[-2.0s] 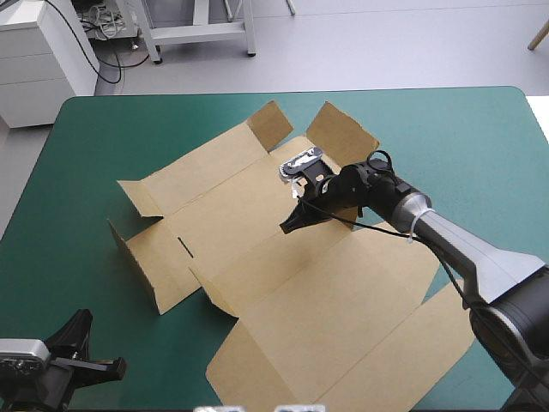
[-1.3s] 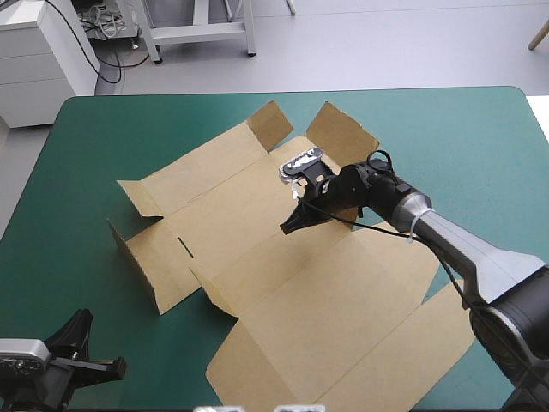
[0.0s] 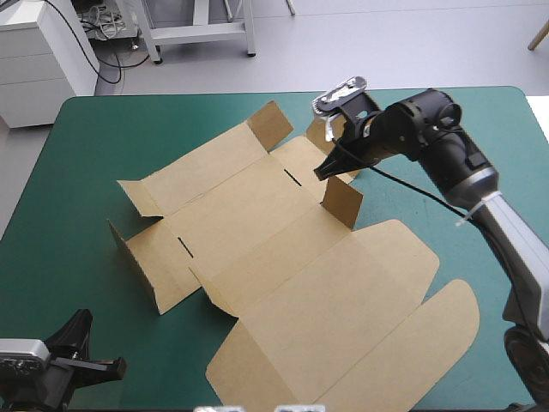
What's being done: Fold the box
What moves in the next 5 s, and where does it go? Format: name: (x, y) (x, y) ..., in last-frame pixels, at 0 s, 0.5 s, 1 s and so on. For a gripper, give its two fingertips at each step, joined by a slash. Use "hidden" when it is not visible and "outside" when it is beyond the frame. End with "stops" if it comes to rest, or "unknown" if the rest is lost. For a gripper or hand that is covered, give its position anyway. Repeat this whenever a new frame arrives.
brown cardboard box: (294, 260) (294, 260) (294, 260) (294, 260) (294, 260) (294, 260) (294, 260) (296, 260) (298, 259) (293, 260) (282, 260)
right gripper: (347, 159)/(352, 155) (370, 154)/(374, 151) (377, 166)/(395, 151) (362, 176)/(396, 150) (352, 184)/(384, 161) (342, 194)/(368, 176) (341, 198)/(356, 187) (338, 199)/(344, 194) (329, 193)/(332, 190) (312, 190)/(313, 185) (289, 190)/(289, 185)

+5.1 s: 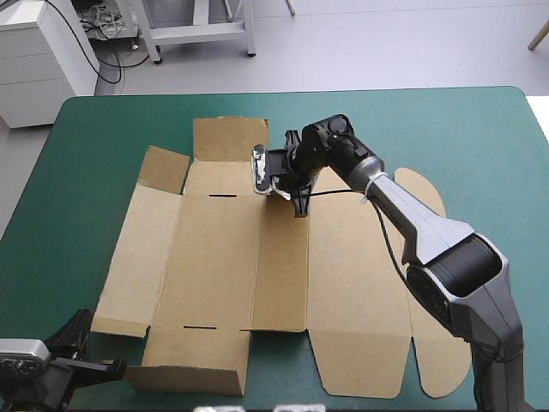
left gripper: (81, 311)/(88, 311) (81, 311)/(88, 311) (81, 311)/(88, 311) (81, 311)/(88, 311) (72, 299)/(89, 299) (58, 280)/(92, 278) (44, 260)/(94, 257) (55, 224)/(103, 226) (112, 208)/(128, 222) (105, 231)/(117, 240) (110, 270)/(129, 267)
right gripper: (286, 190)/(286, 185) (277, 191)/(277, 186) (280, 197)/(278, 166) (278, 187)/(285, 145) (293, 173)/(311, 137) (323, 166)/(351, 135) (352, 158)/(390, 134) (391, 179)/(440, 159) (425, 234)/(485, 213) (432, 266)/(493, 248) (445, 286)/(506, 268)

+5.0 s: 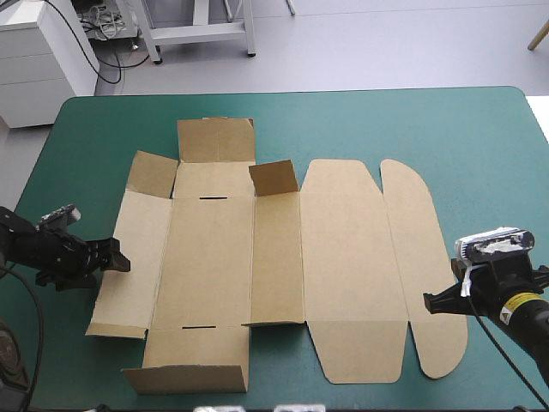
brown cardboard box: (274, 257) (276, 257) (278, 257) (280, 257) (276, 253) (280, 250) (289, 252) (310, 260) (314, 273) (310, 289) (311, 290)
left gripper: (110, 270)/(129, 267) (120, 277)/(135, 276) (130, 284)/(141, 284) (140, 291)/(147, 293) (136, 279)/(142, 281) (137, 238)/(142, 241) (165, 194)/(170, 196) (218, 168)/(220, 173) (242, 167)/(243, 173) (249, 180)/(249, 187) (252, 180)/(252, 187)
right gripper: (445, 286)/(506, 268) (450, 279)/(510, 263) (454, 273)/(514, 259) (459, 266)/(518, 254) stops

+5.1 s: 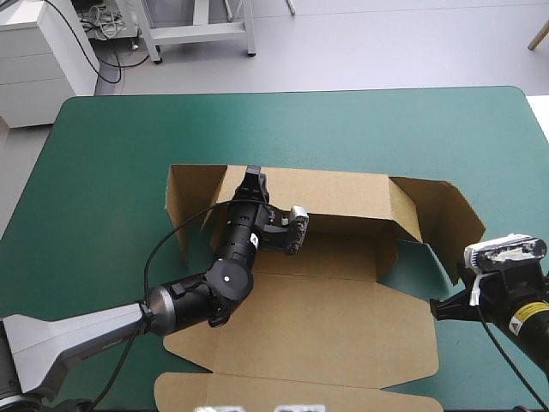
brown cardboard box: (312, 290) (312, 290) (310, 289) (306, 288) (303, 288) (302, 288) (301, 288) (301, 288) (299, 287) (283, 286) (278, 285)
left gripper: (252, 179)/(252, 186) (252, 179)/(252, 186) (250, 179)/(250, 185) (246, 179)/(246, 185) (242, 179)/(242, 185) (242, 179)/(242, 185) (242, 179)/(242, 185) (242, 179)/(242, 185) (241, 178)/(241, 185) (229, 174)/(229, 181) (225, 172)/(225, 179)
right gripper: (459, 266)/(518, 254) (451, 270)/(512, 257) (435, 271)/(494, 257) (424, 223)/(458, 202) (413, 175)/(422, 147) (413, 183)/(417, 154) (414, 202)/(419, 174) (418, 217)/(422, 189) (424, 226)/(429, 198) (421, 223)/(431, 194) (408, 229)/(421, 204)

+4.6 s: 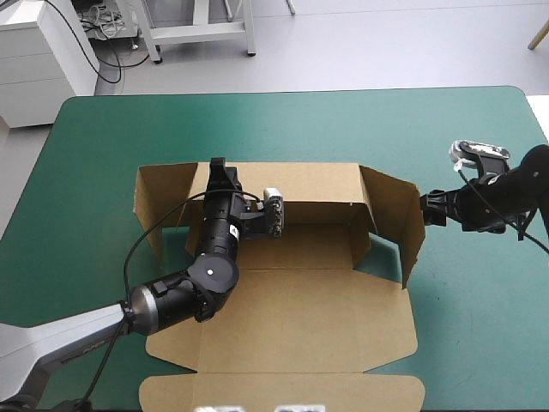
right gripper: (421, 221)/(431, 192) (406, 230)/(420, 206) (387, 239)/(403, 218) (346, 262)/(359, 242) (355, 232)/(362, 205) (377, 189)/(377, 156) (386, 162)/(384, 132) (388, 176)/(392, 148) (384, 205)/(392, 179) (366, 232)/(382, 209) (347, 232)/(378, 214)

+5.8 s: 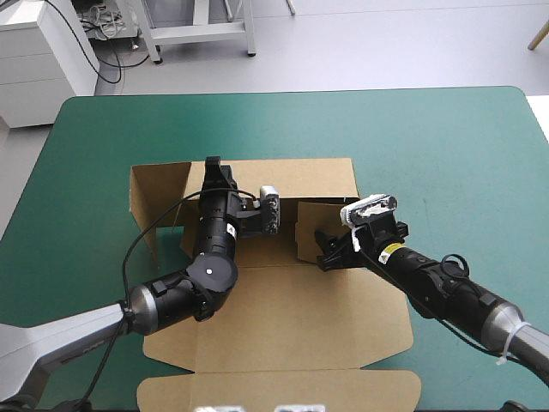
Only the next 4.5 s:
brown cardboard box: (270, 282) (257, 285) (257, 287) (268, 290) (272, 284) (287, 275) (305, 265) (318, 258) stops
left gripper: (220, 170)/(220, 177) (213, 168)/(213, 175) (211, 162)/(215, 185) (230, 158)/(234, 200) (257, 170)/(256, 216) (252, 166)/(256, 220) (240, 159)/(250, 221) (215, 150)/(231, 208) (145, 146)/(158, 163) (102, 157)/(97, 174)
right gripper: (317, 233)/(371, 222) (333, 226)/(349, 223) (335, 225)/(343, 223) (338, 215)/(345, 214) (337, 199)/(344, 197) (349, 187)/(356, 185) (364, 176)/(370, 175) (376, 168)/(382, 167) stops

